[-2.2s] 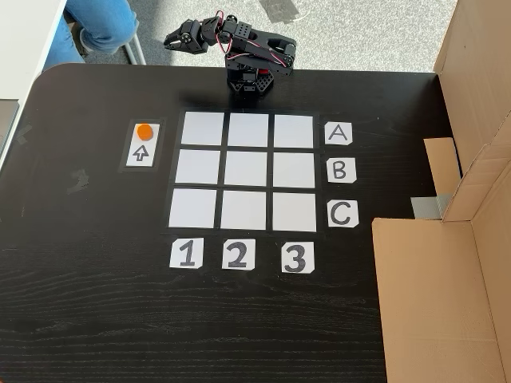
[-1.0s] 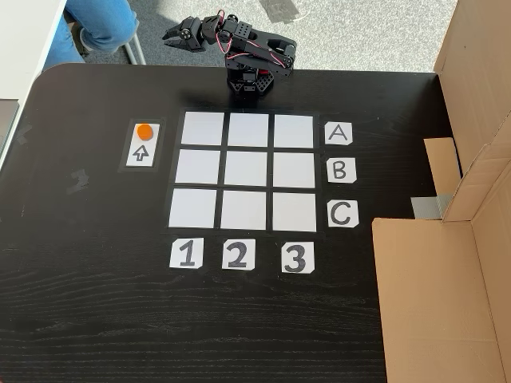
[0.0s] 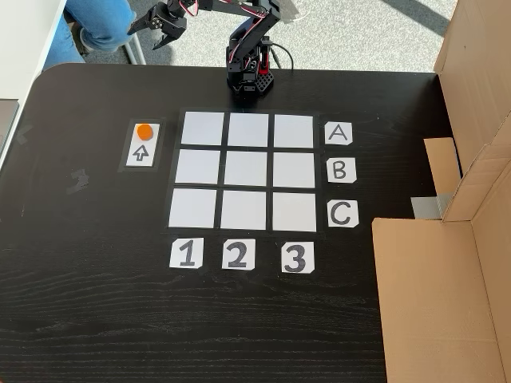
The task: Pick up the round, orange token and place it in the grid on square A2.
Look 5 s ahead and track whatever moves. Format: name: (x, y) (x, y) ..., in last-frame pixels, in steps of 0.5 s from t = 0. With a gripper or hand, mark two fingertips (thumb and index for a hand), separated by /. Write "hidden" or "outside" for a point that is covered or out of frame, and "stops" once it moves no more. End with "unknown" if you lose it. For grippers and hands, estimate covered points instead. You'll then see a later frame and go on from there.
round orange token: (145, 132) (145, 132) (145, 132) (145, 132) (145, 132) (149, 137) (154, 142) (160, 151) (168, 162) (171, 167) (144, 126)
human hand: outside outside outside outside outside outside outside outside (123, 272)/(130, 268) (148, 185)/(156, 176) (146, 148)/(151, 141)
gripper: (150, 49)/(131, 40) (140, 53)/(117, 47) (143, 76)/(111, 75) (150, 98)/(117, 103) (155, 117)/(124, 125) (155, 126)/(124, 135) (156, 131)/(138, 136) (155, 131)/(155, 131) (155, 130)/(151, 131) (151, 128)/(130, 133) (144, 122)/(118, 126)

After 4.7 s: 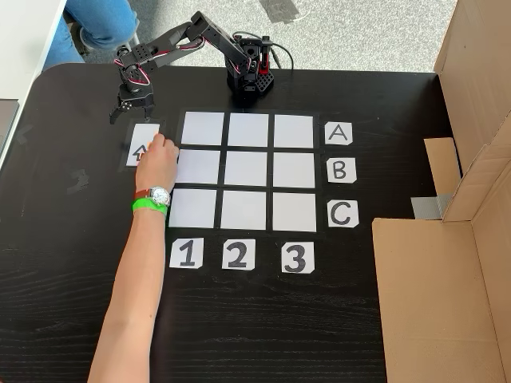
round orange token: hidden (144, 126) (145, 126) (147, 125) (147, 125) (147, 125) (147, 125) (149, 124) (151, 124) (135, 104) (137, 87)
human hand: (149, 146)/(157, 136) (144, 149)/(148, 144) (121, 214)/(126, 206) (98, 278)/(104, 268) (64, 369)/(69, 362) outside outside outside outside outside outside
gripper: (145, 123)/(120, 127) (144, 123)/(118, 127) (146, 123)/(106, 129) (149, 115)/(100, 121) (161, 117)/(113, 125) (161, 120)/(116, 128) (162, 124)/(132, 131) (160, 126)/(148, 128) (159, 125)/(150, 126) (141, 106)/(131, 106) (141, 90)/(132, 90)

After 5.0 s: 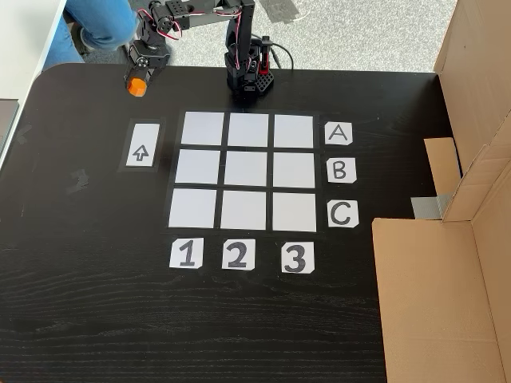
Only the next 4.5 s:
round orange token: (137, 87) (187, 106) (221, 108) (232, 110) (240, 118) (244, 122) stops
gripper: (141, 90)/(132, 90) (186, 108)/(181, 111) (216, 110)/(219, 115) (226, 112)/(232, 117) (237, 124)/(244, 128) (238, 126)/(249, 131) (230, 129)/(252, 140) (198, 129)/(209, 136) (157, 86)/(157, 75) (136, 30)/(133, 16)

